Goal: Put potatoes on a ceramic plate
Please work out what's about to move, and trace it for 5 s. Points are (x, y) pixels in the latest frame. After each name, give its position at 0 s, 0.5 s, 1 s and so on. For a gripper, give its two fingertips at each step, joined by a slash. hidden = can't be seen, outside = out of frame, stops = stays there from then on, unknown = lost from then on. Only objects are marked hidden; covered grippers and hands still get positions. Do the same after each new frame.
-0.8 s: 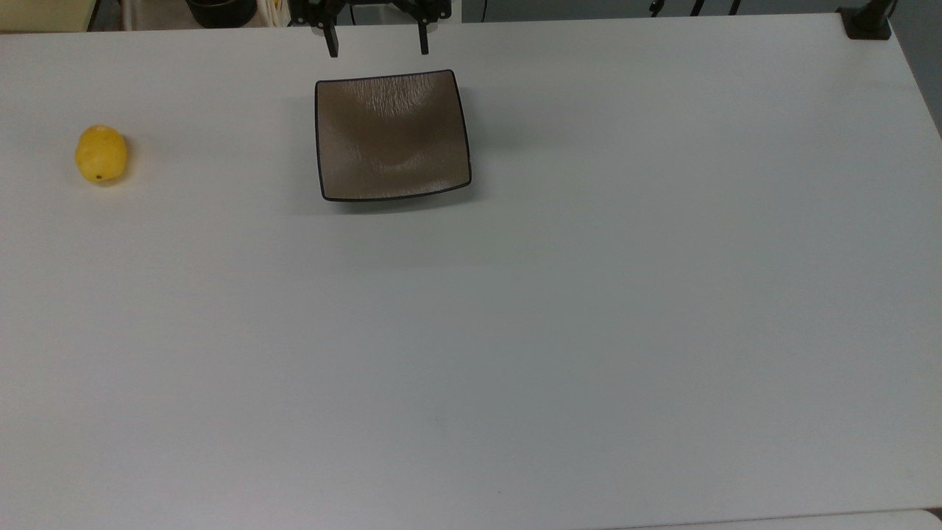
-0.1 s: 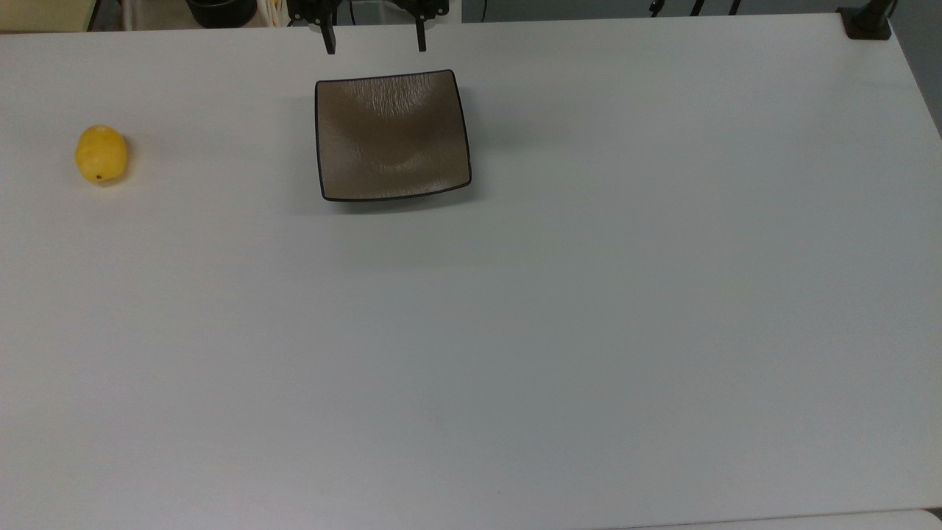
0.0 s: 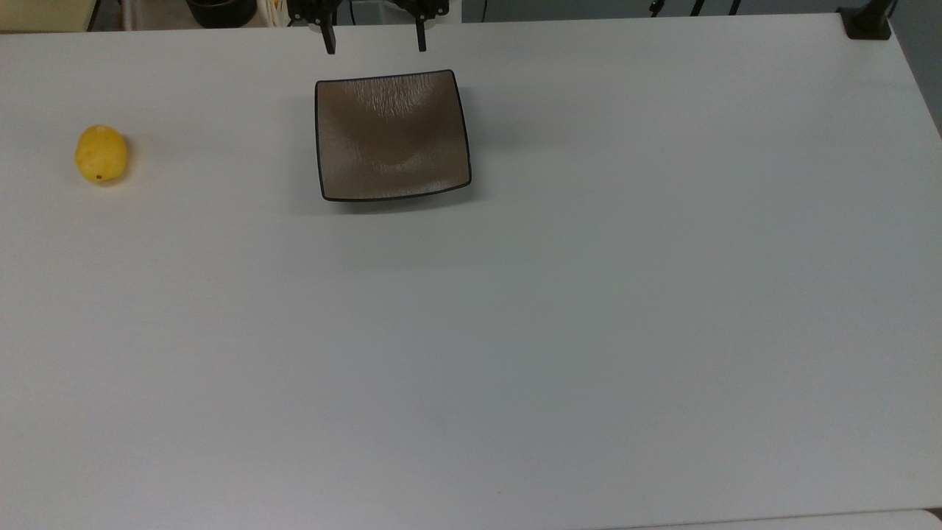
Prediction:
gripper: (337, 55)/(417, 48) (333, 57)/(412, 41) (327, 54)/(403, 33) (277, 44)/(351, 22) (129, 32)/(213, 23) (43, 56)/(126, 52) (52, 108)/(125, 104) (73, 153)/(141, 150) (67, 156)/(133, 155) (78, 172)/(143, 171) (88, 174)/(147, 173)

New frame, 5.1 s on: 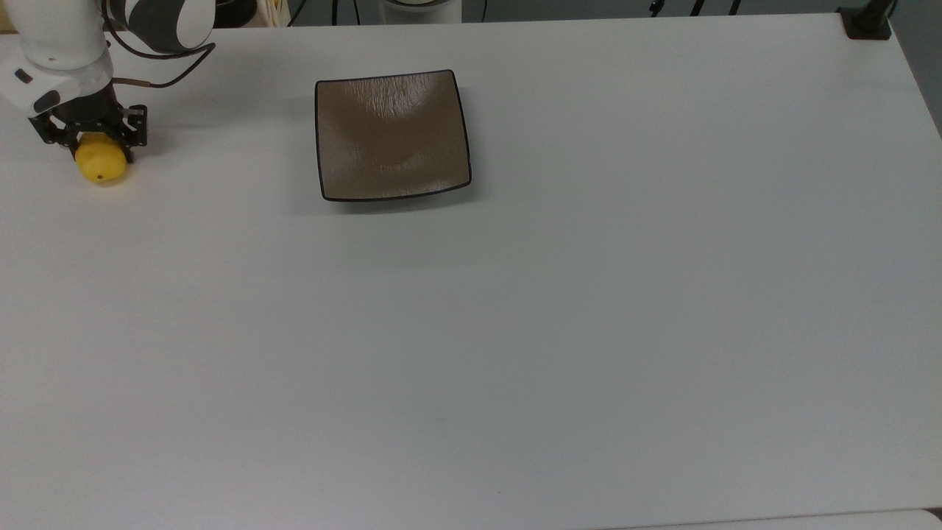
yellow potato: (102, 153) (105, 133) (121, 73) (203, 37) (298, 47) (361, 75) (389, 113) (399, 132) stops
gripper: (95, 176)/(142, 175) (98, 166)/(142, 164) (104, 102)/(153, 97) (191, 54)/(241, 44) (294, 65)/(343, 55) (348, 84)/(393, 72) (376, 123)/(417, 113) (385, 138)/(424, 128) (375, 139)/(433, 126) (359, 101)/(427, 90) (345, 28)/(423, 24)

